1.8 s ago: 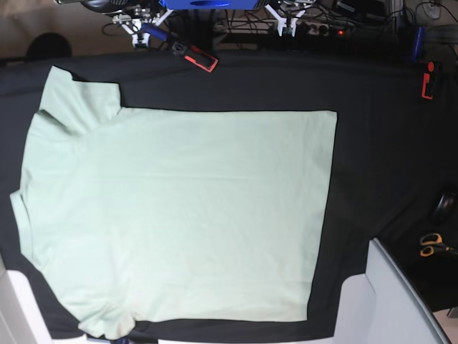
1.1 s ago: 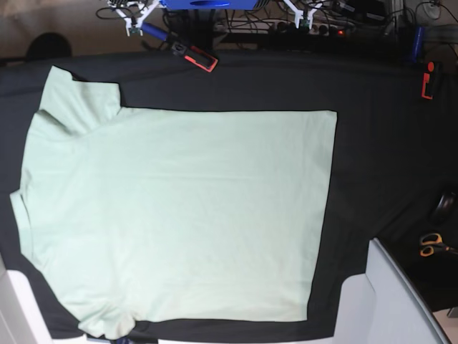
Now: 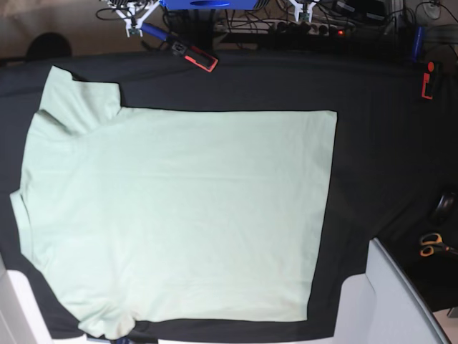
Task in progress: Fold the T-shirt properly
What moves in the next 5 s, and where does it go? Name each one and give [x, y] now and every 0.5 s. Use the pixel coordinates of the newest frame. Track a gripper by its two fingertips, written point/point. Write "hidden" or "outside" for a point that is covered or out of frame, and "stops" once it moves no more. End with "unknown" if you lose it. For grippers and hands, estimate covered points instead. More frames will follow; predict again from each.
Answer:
robot's left gripper: outside outside outside outside outside [393, 21]/[392, 21] [399, 63]/[399, 63] [393, 107]/[393, 107] [385, 119]/[385, 119] [385, 117]/[385, 117] [384, 112]/[384, 112]
robot's right gripper: outside outside outside outside outside [123, 3]/[123, 3] [82, 40]/[82, 40] [53, 110]/[52, 110] [43, 108]/[24, 94] [66, 89]/[51, 76] [63, 88]/[47, 75]

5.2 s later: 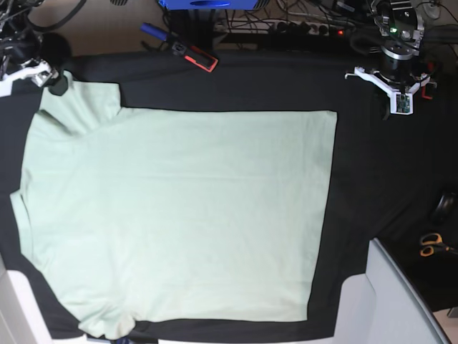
light green T-shirt: [170, 208] [170, 208] [170, 208] [170, 208] [170, 208] [171, 208] [174, 204] [180, 191] [182, 188] [182, 191] [181, 192]
robot's left gripper: [384, 112]/[384, 112] [391, 113]/[376, 112] [387, 106]/[365, 111] [379, 109]/[352, 116] [345, 123]/[317, 126] [318, 122]/[309, 123] [333, 112]/[332, 112] [338, 96]/[337, 96] [339, 98]/[338, 99] [329, 115]/[328, 115] [323, 127]/[322, 127]
robot's right gripper: [65, 90]/[50, 77] [65, 88]/[64, 87] [69, 85]/[69, 85] [69, 85]/[69, 85] [69, 85]/[69, 85] [69, 85]/[69, 85] [62, 84]/[62, 83] [49, 68]/[48, 68] [48, 81]/[47, 81] [56, 106]/[55, 106] [54, 118]/[53, 118]

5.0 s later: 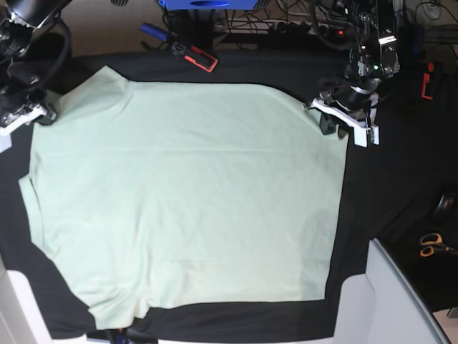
light green T-shirt: [181, 192] [181, 202] [181, 212] [180, 220] [180, 222] [180, 223] [180, 223] [180, 225] [180, 226] [180, 227] [180, 233]
robot's left gripper: [323, 127]/[322, 127] [325, 137]/[324, 137] [322, 149]/[321, 149] [326, 158]/[324, 158] [326, 167]/[325, 167] [327, 177]/[326, 177] [326, 180]/[325, 180] [326, 185]/[325, 185] [327, 192]/[326, 193] [331, 195]/[330, 195] [342, 191]/[341, 192]
robot's right gripper: [54, 118]/[53, 118] [48, 138]/[47, 138] [44, 157]/[43, 157] [49, 173]/[48, 172] [53, 192]/[52, 192] [63, 199]/[62, 198] [63, 207]/[63, 207] [69, 216]/[69, 215] [76, 221]/[75, 221] [75, 224]/[74, 224] [76, 233]/[76, 233]

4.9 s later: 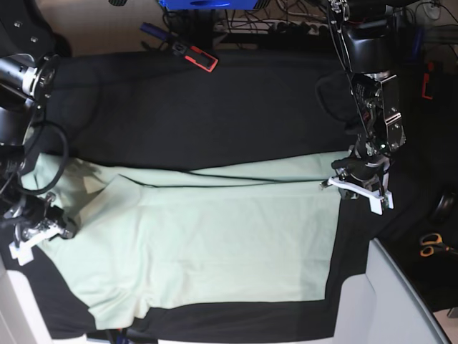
robot's left gripper: [342, 191]/[341, 192] [338, 190]/[337, 191] [324, 193]/[323, 194] [327, 206]/[324, 207] [376, 197]/[343, 215] [379, 130]/[345, 143] [351, 131]/[315, 140] [353, 130]/[318, 139] [353, 131]/[317, 141] [342, 150]/[308, 163] [354, 147]/[325, 167]
robot's right gripper: [75, 231]/[75, 231] [87, 232]/[86, 232] [89, 241]/[89, 241] [96, 244]/[79, 233] [79, 232]/[60, 221] [46, 167]/[41, 147] [43, 158]/[43, 136] [51, 181]/[52, 159] [58, 174]/[58, 173] stops

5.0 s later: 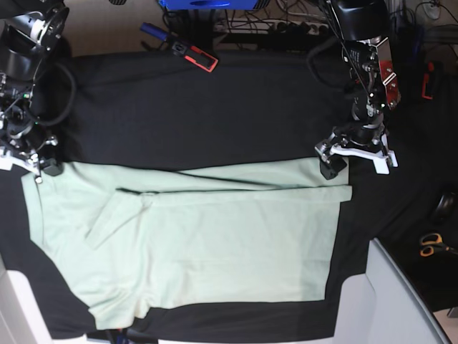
light green T-shirt: [180, 234] [181, 233] [181, 233] [183, 228] [187, 221] [190, 213] [195, 198] [198, 185] [200, 178] stops
robot's left gripper: [354, 147]/[325, 167] [346, 157]/[319, 177] [334, 157]/[325, 164] [332, 151]/[331, 151] [343, 133]/[342, 133] [346, 126]/[344, 127] [352, 117]/[350, 117] [361, 101]/[360, 101] [365, 96]/[363, 96] [365, 96]/[363, 96] [413, 82]/[384, 91]
robot's right gripper: [59, 174]/[59, 173] [59, 173]/[59, 173] [59, 173]/[59, 173] [53, 174]/[53, 174] [53, 169]/[53, 168] [52, 152]/[51, 151] [56, 128]/[56, 127] [61, 107]/[60, 106] [64, 96]/[64, 96] [66, 95]/[64, 92] [61, 91]/[56, 75]

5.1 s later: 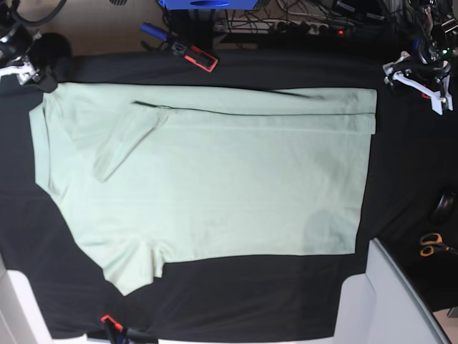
robot's left gripper: [420, 78]/[392, 88] [396, 104]/[396, 104] [396, 96]/[396, 96] [396, 96]/[396, 96] [396, 96]/[396, 96] [396, 97]/[396, 97] [396, 96]/[396, 96] [396, 96]/[396, 96] [397, 96]/[397, 96] [405, 91]/[405, 91] [413, 88]/[413, 88]
robot's right gripper: [54, 89]/[47, 75] [95, 110]/[94, 110] [125, 96]/[125, 95] [134, 108]/[133, 108] [144, 123]/[144, 123] [153, 138]/[153, 138] [152, 177]/[152, 176] [128, 119]/[128, 119] [159, 119]/[159, 119] [164, 135]/[164, 135] [176, 168]/[175, 168]

